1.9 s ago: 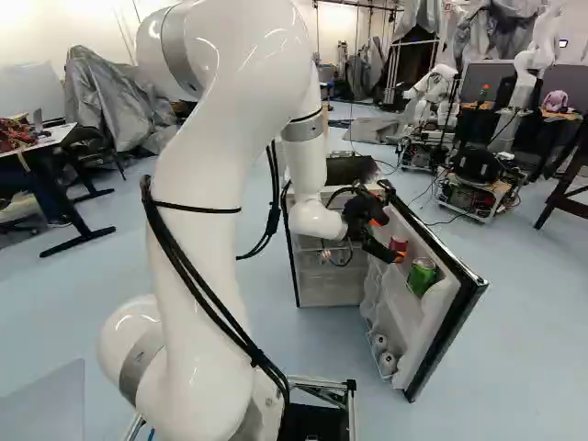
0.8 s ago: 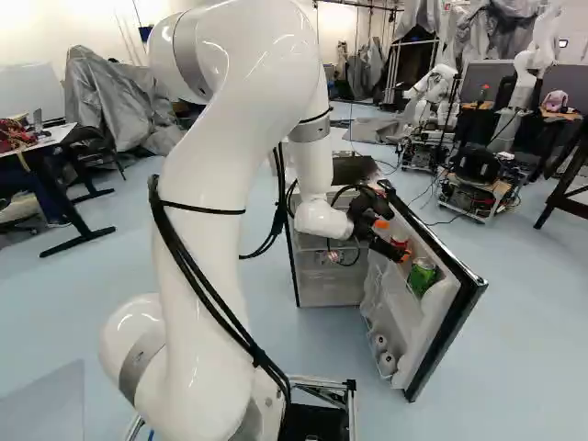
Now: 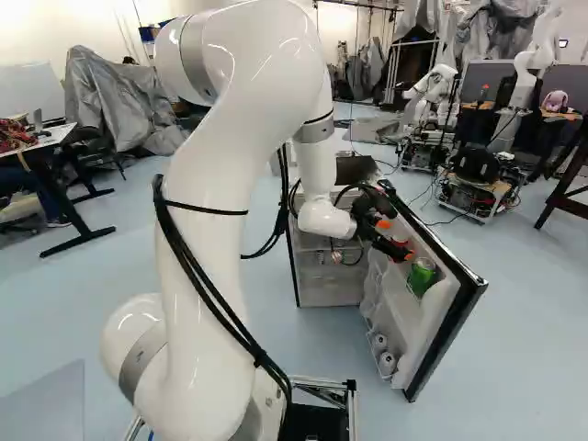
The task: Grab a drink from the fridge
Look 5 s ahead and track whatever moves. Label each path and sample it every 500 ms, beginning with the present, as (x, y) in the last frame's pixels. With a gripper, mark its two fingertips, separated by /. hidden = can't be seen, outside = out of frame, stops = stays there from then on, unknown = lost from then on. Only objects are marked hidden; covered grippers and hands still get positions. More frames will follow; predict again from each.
red soda can: (398, 249) (398, 249) (399, 247) (397, 246) (391, 242) (383, 235) (374, 228) (357, 220) (334, 215) (316, 213) (304, 209)
gripper: (413, 256)/(389, 225) (413, 255)/(392, 228) (410, 245)/(400, 232) (408, 245)/(397, 230) (403, 241)/(391, 226) (395, 233)/(383, 219) (387, 225)/(374, 212) (368, 216)/(353, 205) (343, 210)/(326, 201) (325, 207)/(306, 200) (313, 203)/(294, 198)

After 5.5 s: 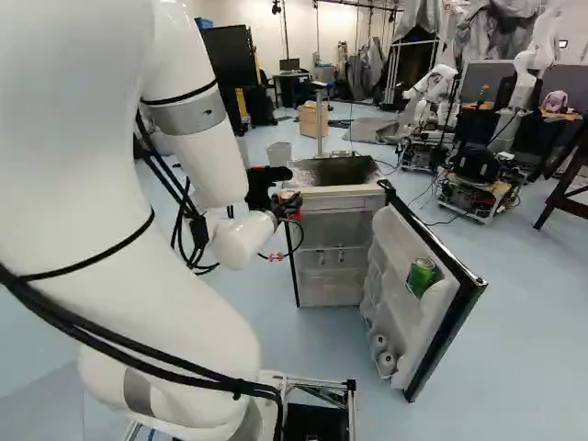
red soda can: (291, 206) (289, 201) (290, 197) (291, 193) (293, 188) (295, 183) (297, 180) stops
gripper: (300, 199)/(280, 196) (299, 194)/(279, 191) (299, 190)/(279, 187) (300, 187)/(280, 183) (302, 180)/(282, 178) (304, 174)/(284, 173) (306, 170)/(286, 170) (307, 166)/(288, 166) (308, 165)/(290, 165) (309, 167)/(289, 167) (312, 169)/(287, 169)

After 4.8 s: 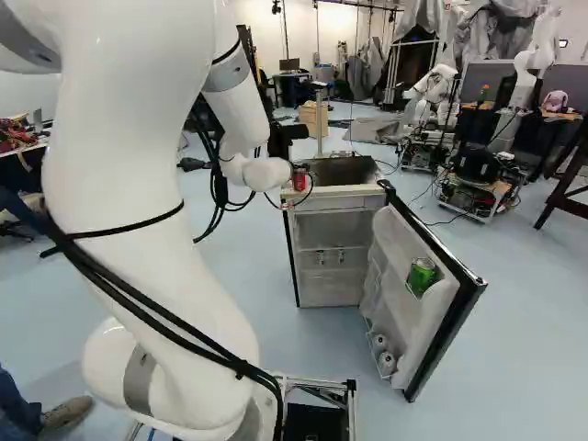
gripper: (310, 168)/(288, 168) (314, 171)/(285, 170) (318, 173)/(281, 171) (324, 177)/(281, 173) (335, 183)/(291, 175) (350, 187)/(306, 176) (365, 192)/(321, 178) (380, 197)/(337, 179) (394, 202)/(349, 182) (406, 210)/(360, 187) (415, 220)/(369, 192)

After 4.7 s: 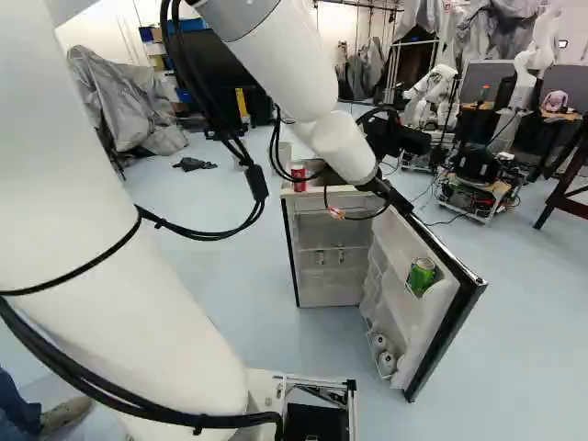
gripper: (410, 214)/(364, 188) (418, 224)/(372, 194) (433, 228)/(389, 195) (449, 230)/(406, 196) (463, 235)/(420, 199) (469, 241)/(428, 202) (462, 245)/(423, 207) (458, 249)/(420, 210) (457, 252)/(420, 212) (458, 253)/(421, 213) (462, 252)/(431, 210)

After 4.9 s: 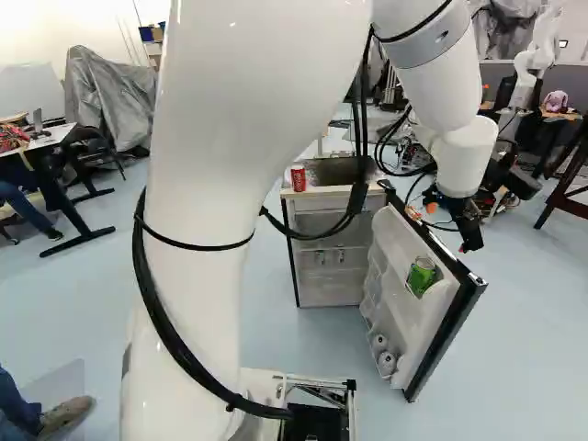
black mini fridge door: (416, 292) (416, 292) (416, 292) (412, 293) (393, 293) (373, 292) (359, 288) (348, 280) (341, 271) (338, 264) (337, 259)
gripper: (461, 251)/(430, 209) (463, 256)/(435, 214) (461, 258)/(434, 216) (455, 263)/(427, 219) (441, 262)/(412, 219) (426, 261)/(398, 219) (411, 261)/(384, 219) (397, 260)/(370, 219) (382, 259)/(354, 219) (378, 261)/(351, 223) (385, 268)/(356, 231)

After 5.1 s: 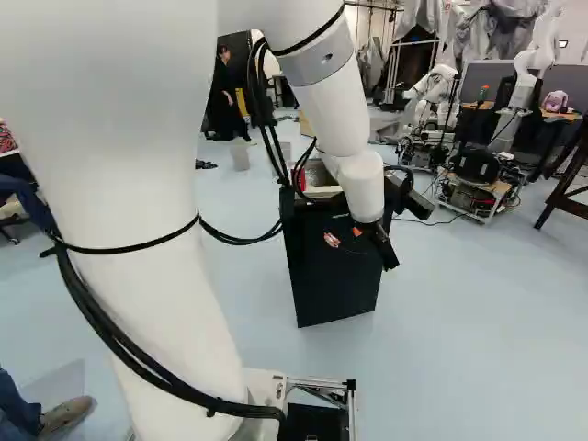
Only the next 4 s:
gripper: (387, 269)/(356, 232) (395, 274)/(356, 243) (390, 268)/(345, 247) (372, 254)/(327, 240) (353, 240)/(309, 233) (339, 228)/(295, 226) (331, 221)/(288, 220) (325, 215)/(284, 215) (322, 212)/(281, 212)

